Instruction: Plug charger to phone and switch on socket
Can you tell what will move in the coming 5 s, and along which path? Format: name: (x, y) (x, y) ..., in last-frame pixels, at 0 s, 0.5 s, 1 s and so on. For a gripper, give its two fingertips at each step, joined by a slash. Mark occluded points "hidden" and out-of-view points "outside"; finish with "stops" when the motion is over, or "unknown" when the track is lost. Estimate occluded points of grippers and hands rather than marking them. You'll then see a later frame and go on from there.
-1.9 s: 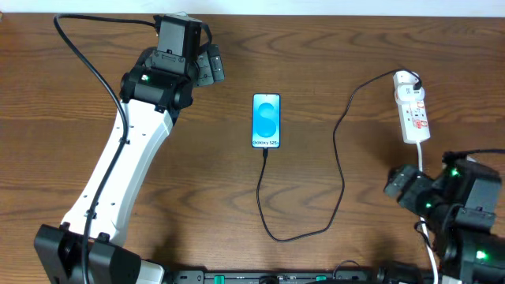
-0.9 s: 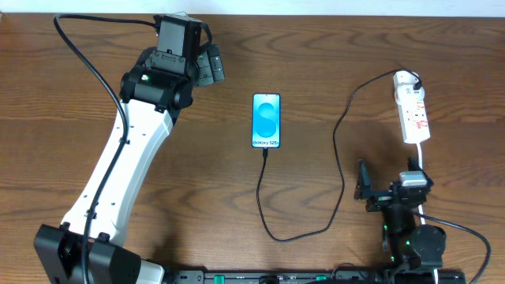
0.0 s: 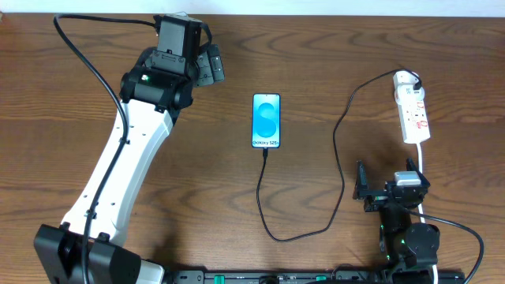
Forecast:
robot's left gripper: (169, 65)/(211, 57) (169, 65)/(211, 57) (169, 65)/(211, 57) (165, 83)/(208, 77) (157, 108)/(200, 102) (139, 135)/(182, 134) (140, 166)/(183, 171) (143, 164)/(185, 169) (142, 159)/(185, 164) (128, 162)/(171, 161) (127, 162)/(170, 161)

